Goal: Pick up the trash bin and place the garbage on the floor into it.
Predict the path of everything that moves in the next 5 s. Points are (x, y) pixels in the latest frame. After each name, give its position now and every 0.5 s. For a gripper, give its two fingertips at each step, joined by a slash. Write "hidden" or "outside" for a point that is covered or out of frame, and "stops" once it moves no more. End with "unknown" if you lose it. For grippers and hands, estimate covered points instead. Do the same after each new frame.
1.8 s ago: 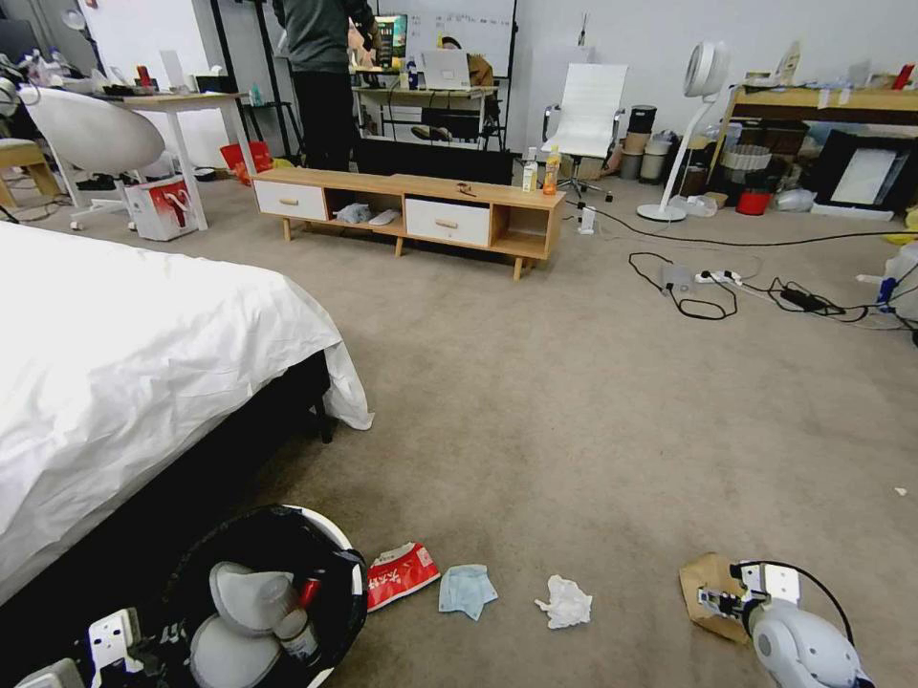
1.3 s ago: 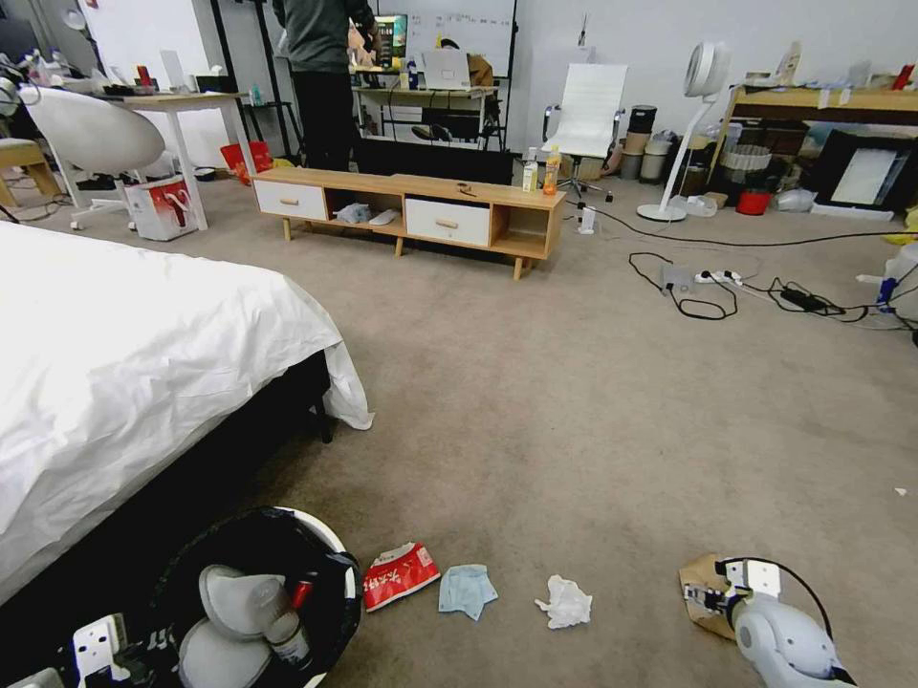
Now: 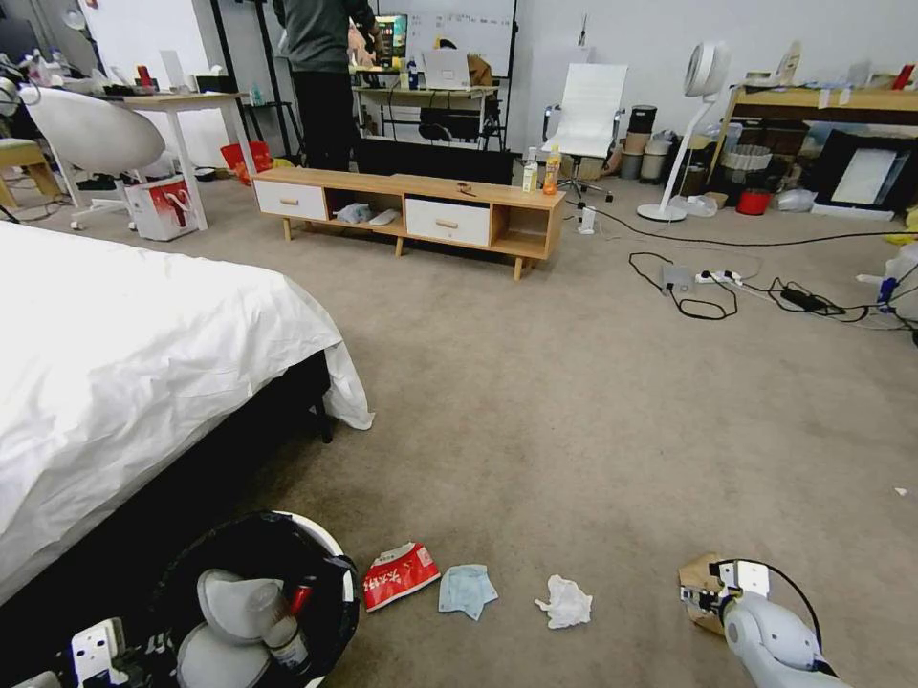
trash bin with black liner: (254, 611) (255, 611) (255, 611) (258, 609) (262, 606) (271, 602) (274, 592) (262, 584) (265, 581) (280, 579) (290, 581)
brown paper bag: (719, 598) (719, 598) (711, 596) (697, 595) (706, 581) (740, 548) (721, 463) (682, 400) (622, 359) (551, 331) (476, 323)
robot's left gripper: (169, 624)/(171, 623) (169, 625)/(171, 624) (169, 624)/(171, 623) (174, 624)/(176, 623) (178, 619)/(179, 618) (186, 614)/(188, 613) (192, 599)/(194, 598) (175, 593)/(177, 592) (184, 592)/(186, 591) (202, 585)/(204, 584) (211, 584)/(213, 583)
robot's right gripper: (745, 603)/(687, 590) (753, 610)/(696, 596) (725, 610)/(702, 604) (711, 610)/(710, 610) (727, 598)/(727, 598) (763, 571)/(762, 571) (745, 487)/(745, 487) (703, 419)/(703, 419) (618, 380)/(618, 380) (567, 365)/(567, 366) (485, 363)/(485, 363)

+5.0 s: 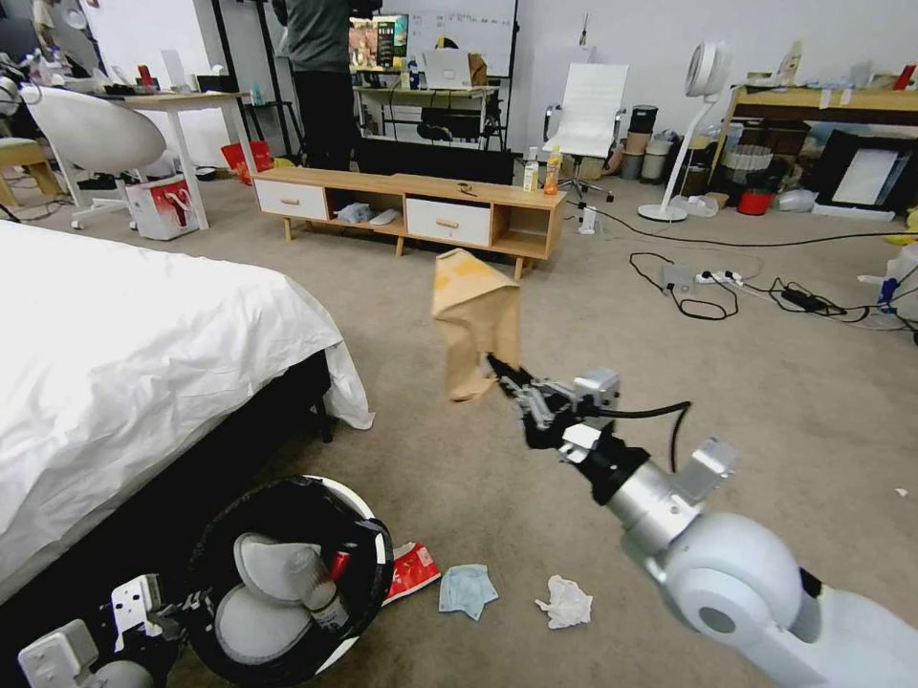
trash bin with black liner: (290, 581) (285, 575) (285, 570) (285, 565) (286, 563) (287, 562) (288, 562) (290, 564) (294, 566) stops
brown paper bag: (476, 323) (376, 368) (311, 423) (288, 472) (288, 507) (292, 530) (301, 533) (307, 531) (307, 532) (308, 538) (322, 556)
robot's left gripper: (211, 584)/(213, 583) (208, 579)/(209, 578) (207, 573)/(209, 572) (208, 569)/(210, 568) (210, 567)/(212, 567) (210, 565)/(211, 564) (211, 566)/(213, 565) (216, 567)/(217, 566) stops
robot's right gripper: (485, 363)/(485, 363) (404, 401)/(403, 402) (342, 454)/(342, 454) (322, 498)/(322, 498) (319, 527)/(319, 528) (333, 552)/(333, 552) (339, 550)/(338, 550) (340, 546)/(339, 546) (337, 546)/(337, 546) (339, 545)/(336, 547) (358, 532)/(323, 554)

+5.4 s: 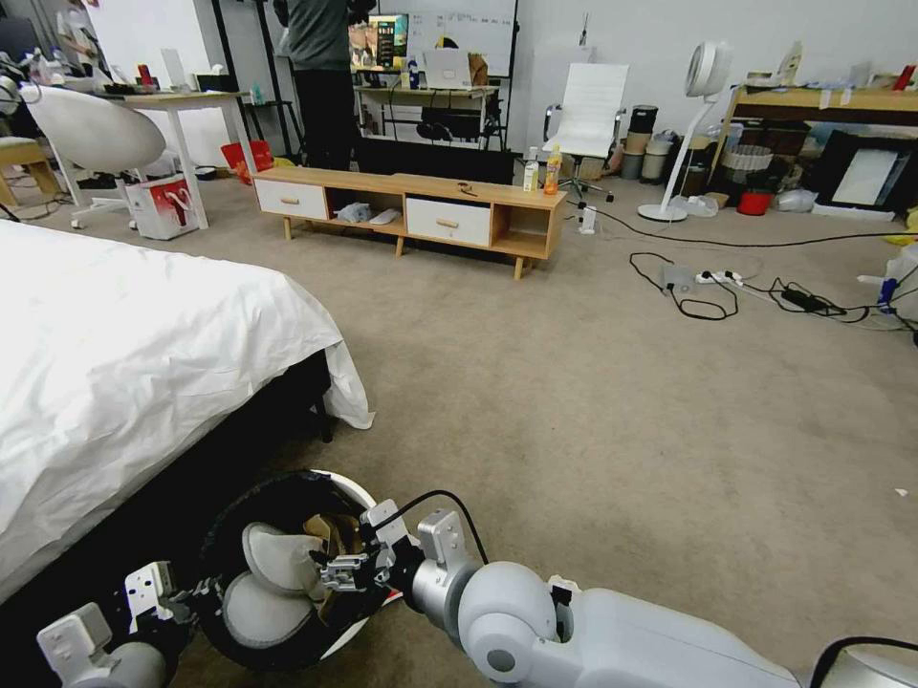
trash bin with black liner: (297, 570) (297, 570) (297, 570) (284, 575) (269, 578) (266, 581) stops
brown paper bag: (336, 566) (336, 567) (337, 568) (323, 569) (309, 570) (309, 573) (308, 574) stops
robot's left gripper: (221, 571)/(222, 571) (222, 573)/(224, 572) (221, 576)/(223, 575) (211, 579)/(213, 578) (183, 584)/(185, 584) (184, 587)/(186, 585) (182, 590)/(184, 589) stops
robot's right gripper: (365, 525)/(314, 558) (346, 502)/(291, 535) (348, 482)/(293, 510) (396, 408)/(342, 427) (489, 345)/(431, 356) (555, 333)/(497, 338) (599, 400)/(541, 406) (589, 465)/(532, 477) (601, 523)/(545, 546) (610, 550)/(556, 574) (602, 569)/(551, 589)

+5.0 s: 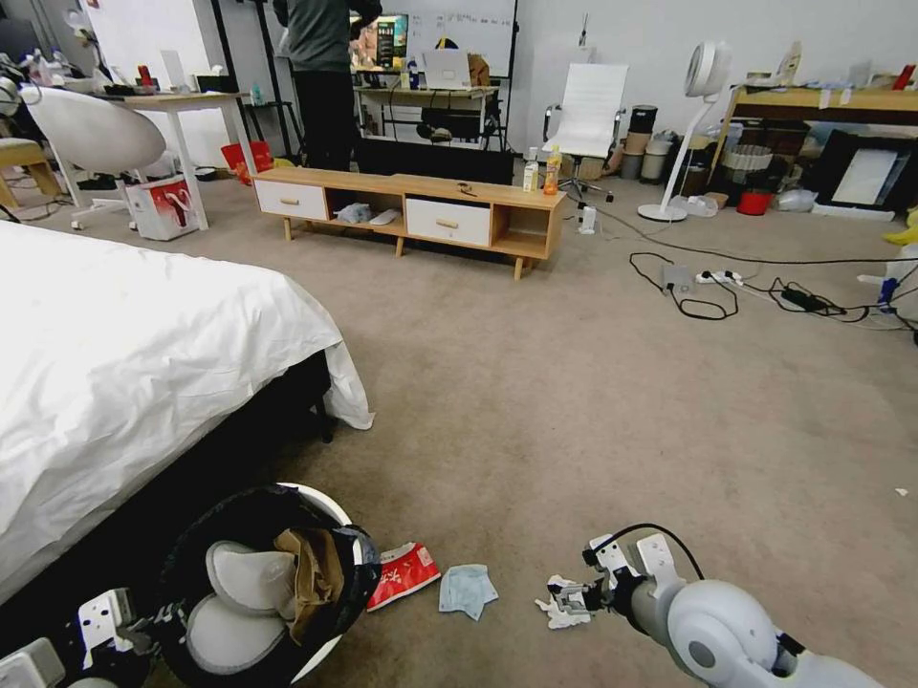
robot's right gripper: (602, 569)/(551, 589) (598, 569)/(549, 586) (602, 577)/(553, 592) (599, 585)/(552, 599) (603, 586)/(556, 599) (598, 587)/(552, 600) (596, 593)/(551, 607) (597, 596)/(553, 610) (580, 599)/(543, 611) (579, 602)/(545, 614) (571, 606)/(552, 613)

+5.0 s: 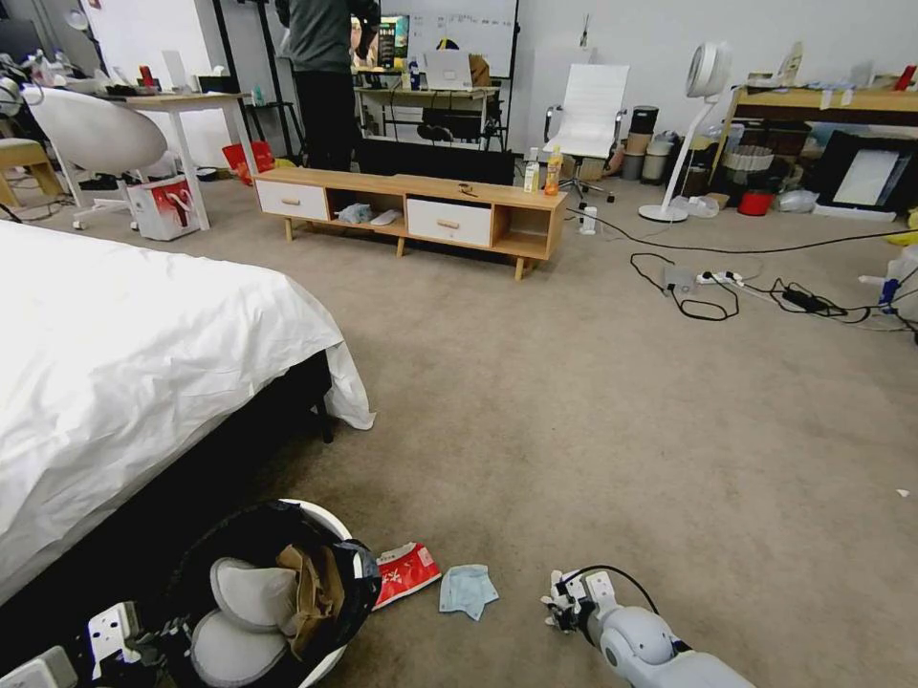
trash bin with black liner: (271, 601) (273, 600) (273, 594) (270, 585) (277, 579) (287, 579) (293, 578) stops
brown paper bag: (313, 596) (313, 595) (312, 588) (311, 576) (318, 570) (328, 572) (333, 570) stops
crumpled white tissue: (562, 599) (562, 598) (559, 566) (548, 507) (501, 429) (433, 376) (353, 410) (334, 477) (323, 515) (328, 537) (341, 533)
robot's left gripper: (188, 612)/(190, 611) (190, 611)/(192, 610) (191, 604)/(193, 603) (190, 591)/(191, 590) (196, 584)/(198, 583) (206, 583)/(208, 582) (211, 580)/(212, 579) stops
robot's right gripper: (571, 606)/(552, 613) (566, 612)/(566, 612) (562, 574)/(561, 574) (547, 509)/(547, 509) (501, 433)/(501, 433) (439, 381)/(439, 381) (353, 411)/(353, 412) (333, 479)/(333, 479) (322, 520)/(322, 520) (332, 544)/(332, 544) (346, 540)/(346, 541)

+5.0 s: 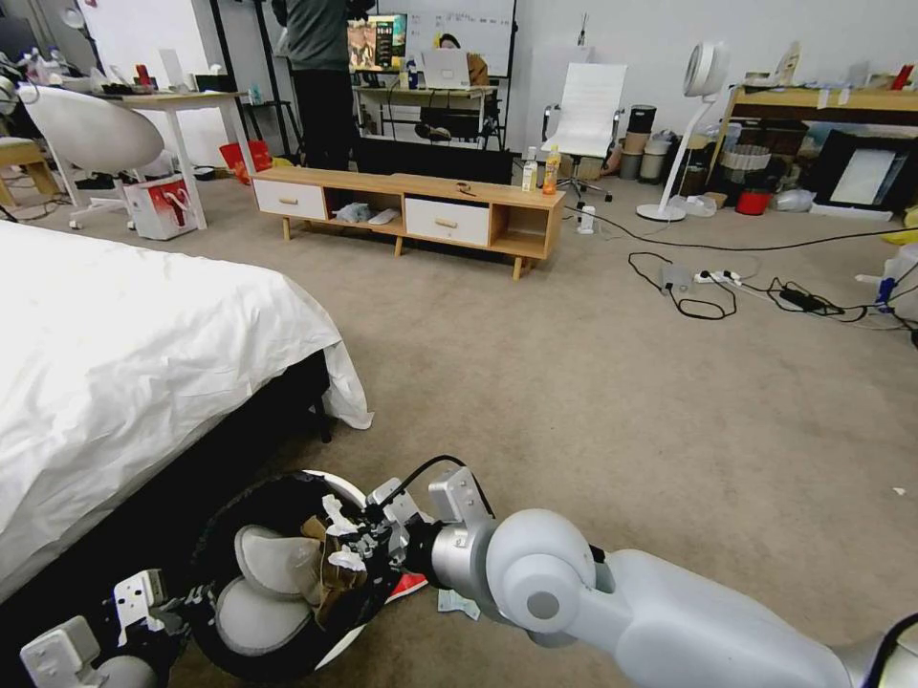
trash bin with black liner: (296, 575) (296, 576) (296, 578) (298, 579) (297, 579) (292, 582) (276, 584) (247, 587) (238, 588) (243, 588) (252, 588)
brown paper bag: (336, 569) (336, 570) (336, 573) (337, 575) (336, 575) (332, 577) (316, 579) (291, 580) (282, 581) (286, 581) (294, 581)
crumpled white tissue: (341, 533) (334, 533) (324, 536) (329, 536) (335, 563) (333, 565) (320, 566) (296, 566) (288, 566) (292, 567) (300, 568)
robot's left gripper: (214, 578)/(216, 577) (215, 579)/(216, 578) (215, 581)/(217, 580) (217, 582)/(219, 581) (217, 582)/(219, 581) (212, 584)/(214, 583) (195, 588)/(197, 587) (161, 591)/(163, 590) (154, 593)/(156, 592) (162, 593)/(164, 592) (172, 594)/(174, 593)
robot's right gripper: (346, 540)/(346, 541) (340, 540)/(340, 540) (330, 543)/(329, 543) (340, 532)/(321, 545) (358, 518)/(306, 552) (354, 475)/(293, 510) (404, 407)/(344, 431) (496, 362)/(437, 377) (590, 385)/(528, 404) (585, 487)/(530, 514) (554, 536)/(503, 569)

